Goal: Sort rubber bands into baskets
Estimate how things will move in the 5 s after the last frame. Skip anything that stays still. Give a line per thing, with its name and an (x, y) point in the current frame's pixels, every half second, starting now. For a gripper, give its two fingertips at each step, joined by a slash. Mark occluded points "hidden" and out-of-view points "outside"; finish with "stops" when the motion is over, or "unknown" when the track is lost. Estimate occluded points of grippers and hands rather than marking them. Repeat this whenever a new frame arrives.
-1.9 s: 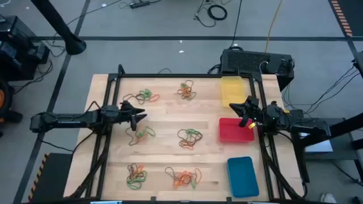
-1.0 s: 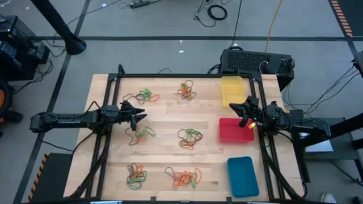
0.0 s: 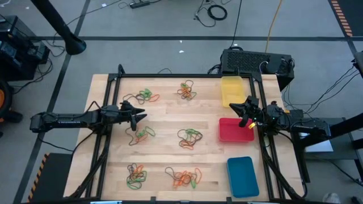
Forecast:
robot's left gripper: (145, 111)/(147, 115) (145, 111)/(147, 115) (145, 111)/(147, 115) (145, 111)/(147, 115) (145, 111)/(147, 115) (147, 114)/(148, 116) (147, 112)/(148, 112) (147, 112)/(148, 113) (144, 120)/(145, 124) stops
robot's right gripper: (229, 104)/(229, 104) (229, 104)/(229, 104) (229, 104)/(229, 104) (229, 104)/(229, 104) (229, 104)/(229, 104) (230, 103)/(230, 103) (230, 103)/(230, 103) (221, 99)/(221, 98) (185, 125)/(186, 121) (187, 171)/(186, 166) (189, 177)/(188, 173)

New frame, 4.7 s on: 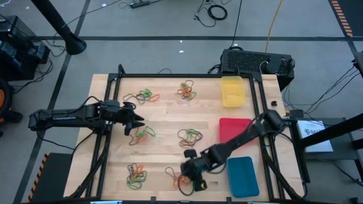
orange rubber band: (186, 177) (186, 177) (186, 177) (186, 176) hidden hidden hidden hidden hidden (234, 131) (234, 131)
robot's left gripper: (145, 120)/(145, 125) (145, 121)/(146, 126) (145, 119)/(146, 124) (145, 119)/(146, 124) (145, 119)/(146, 123) (145, 117)/(147, 122) (144, 114)/(147, 117) stops
robot's right gripper: (187, 178)/(186, 174) (190, 176)/(189, 172) (193, 175)/(192, 171) (188, 170)/(188, 170) (194, 150)/(194, 150) (226, 126)/(226, 126) (233, 124)/(233, 124) (234, 131)/(234, 127) (211, 138)/(211, 132) (186, 97)/(190, 95) (184, 91)/(188, 90)

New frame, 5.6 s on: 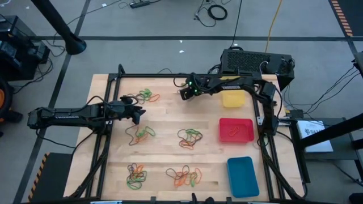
orange rubber band: hidden (185, 92) (184, 91) (184, 89) (192, 99) (192, 101) (192, 101) hidden hidden (194, 101) hidden
robot's right gripper: (187, 93)/(191, 92) (186, 95)/(190, 94) (188, 95)/(188, 95) (181, 85)/(181, 85) (188, 92)/(189, 91) (188, 95)/(191, 93) (192, 102)/(195, 100) (196, 105)/(199, 102) (204, 104)/(204, 104) (196, 104)/(199, 101) (195, 105)/(200, 100)

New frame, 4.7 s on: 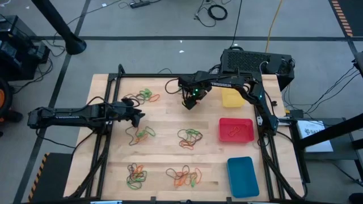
orange rubber band: (194, 101) hidden hidden hidden hidden hidden (240, 134) stops
robot's left gripper: (142, 111)/(145, 114) (142, 111)/(145, 115) (142, 111)/(145, 115) (142, 111)/(145, 114) (143, 113)/(146, 117) (143, 113)/(146, 116) (146, 111)/(149, 113) (143, 122)/(145, 124) (132, 122)/(136, 125) (129, 119)/(133, 122) (129, 120)/(133, 123)
robot's right gripper: (194, 103)/(199, 99) (196, 106)/(201, 102) (202, 101)/(202, 100) (198, 99)/(198, 99) (224, 123)/(224, 123) (240, 129)/(240, 129) (239, 130)/(242, 128) (204, 120)/(208, 117) (167, 122)/(167, 116) (143, 133)/(143, 127) (142, 136)/(142, 131)

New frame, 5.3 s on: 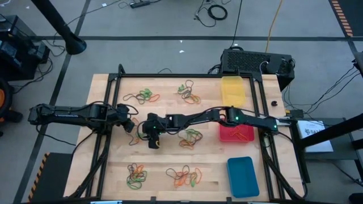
orange rubber band: (142, 136) (142, 136) (143, 136) (170, 131) hidden hidden hidden hidden (237, 136) hidden hidden
robot's left gripper: (129, 120)/(133, 123) (129, 120)/(133, 123) (129, 120)/(133, 123) (134, 119)/(138, 121) (136, 117)/(140, 119) (140, 114)/(143, 116) stops
robot's right gripper: (143, 137)/(143, 131) (144, 138)/(145, 133) (150, 138)/(150, 138) (180, 131)/(180, 131) (224, 127)/(224, 127) (239, 129)/(239, 129) (231, 130)/(233, 127) (200, 123)/(201, 120) (192, 161)/(191, 157) (198, 174)/(197, 169) (199, 173)/(198, 170)

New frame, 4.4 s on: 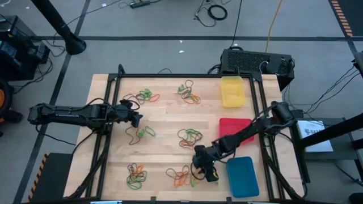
orange rubber band: (197, 176) (197, 175) (197, 175) hidden hidden hidden hidden hidden (232, 134) hidden hidden
robot's left gripper: (139, 113)/(143, 116) (140, 115)/(143, 117) (140, 115)/(143, 117) (139, 114)/(143, 116) (139, 113)/(143, 116) (139, 113)/(143, 116) (139, 114)/(143, 116) (139, 113)/(143, 115) (138, 117)/(142, 120) (137, 120)/(140, 124) (137, 121)/(140, 124)
robot's right gripper: (198, 174)/(197, 170) (198, 172)/(197, 167) (195, 169)/(195, 169) (199, 154)/(199, 154) (223, 123)/(223, 123) (231, 120)/(231, 120) (234, 125)/(234, 123) (211, 128)/(211, 124) (160, 150)/(160, 146) (135, 159)/(135, 156) (140, 166)/(139, 163)

